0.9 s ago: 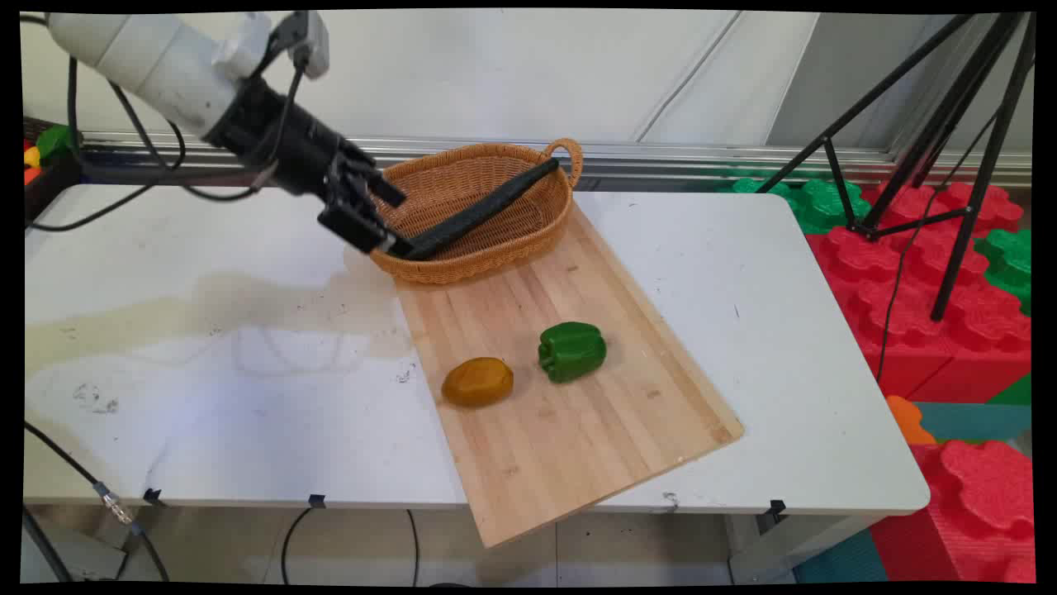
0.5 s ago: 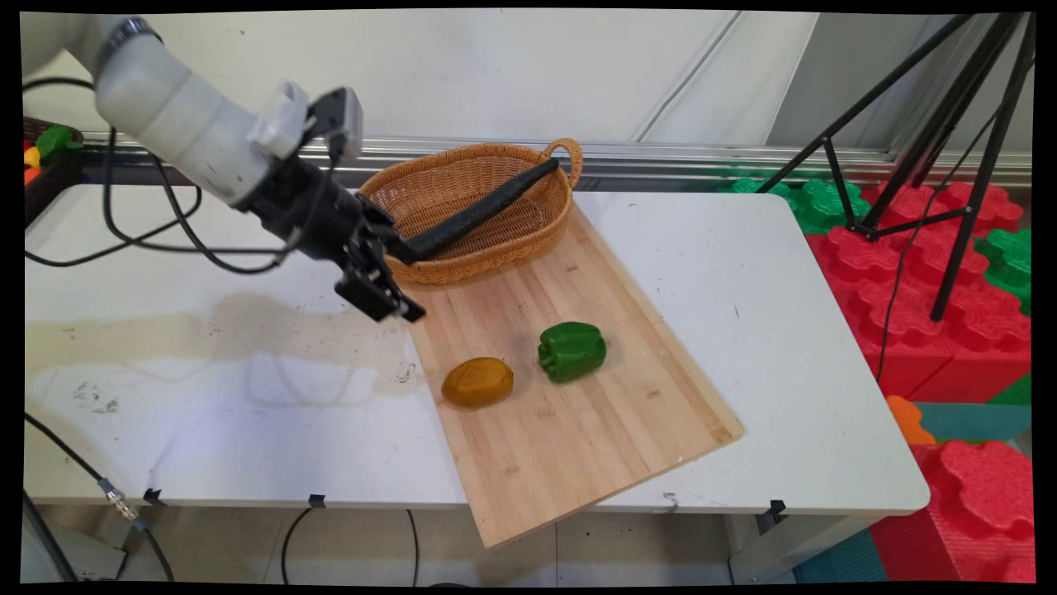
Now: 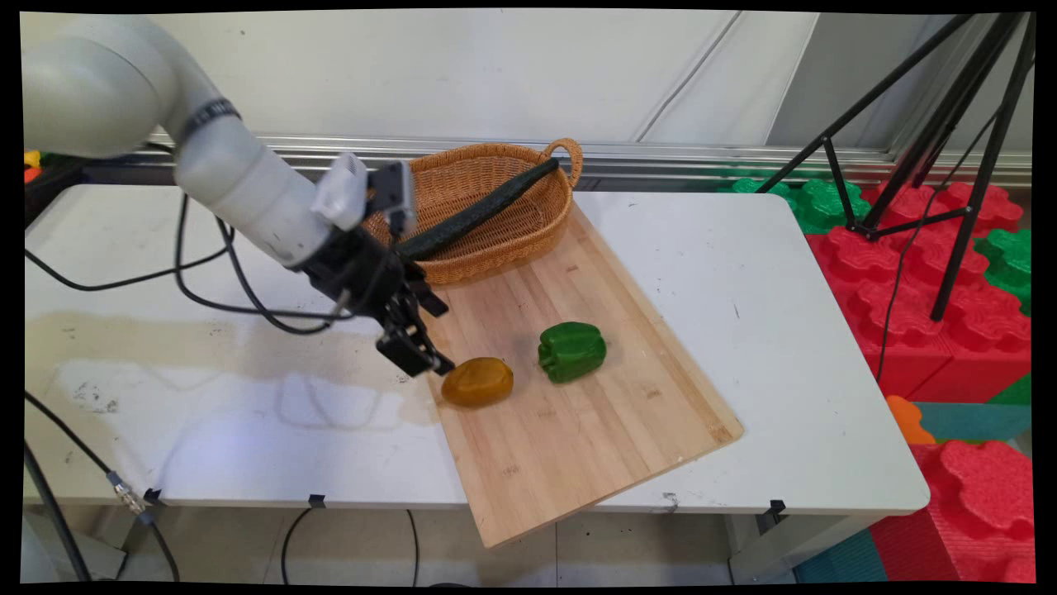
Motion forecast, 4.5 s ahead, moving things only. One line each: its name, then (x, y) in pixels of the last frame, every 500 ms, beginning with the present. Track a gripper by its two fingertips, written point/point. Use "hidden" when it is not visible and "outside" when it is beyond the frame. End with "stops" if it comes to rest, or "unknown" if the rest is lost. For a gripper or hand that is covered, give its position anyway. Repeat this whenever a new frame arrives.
yellow-brown potato: (477, 382) (477, 382) (477, 380) (477, 379) (469, 347) (441, 277) (410, 208) (399, 181) (405, 179) (416, 206)
black robot gripper: (451, 369)/(444, 309) (476, 401)/(469, 343) (483, 401)/(474, 350) (488, 398)/(477, 355) (479, 369)/(467, 324) (453, 297)/(436, 254) (420, 226)/(403, 189) (410, 197)/(395, 165) (418, 195)/(404, 166) (428, 203)/(413, 174)

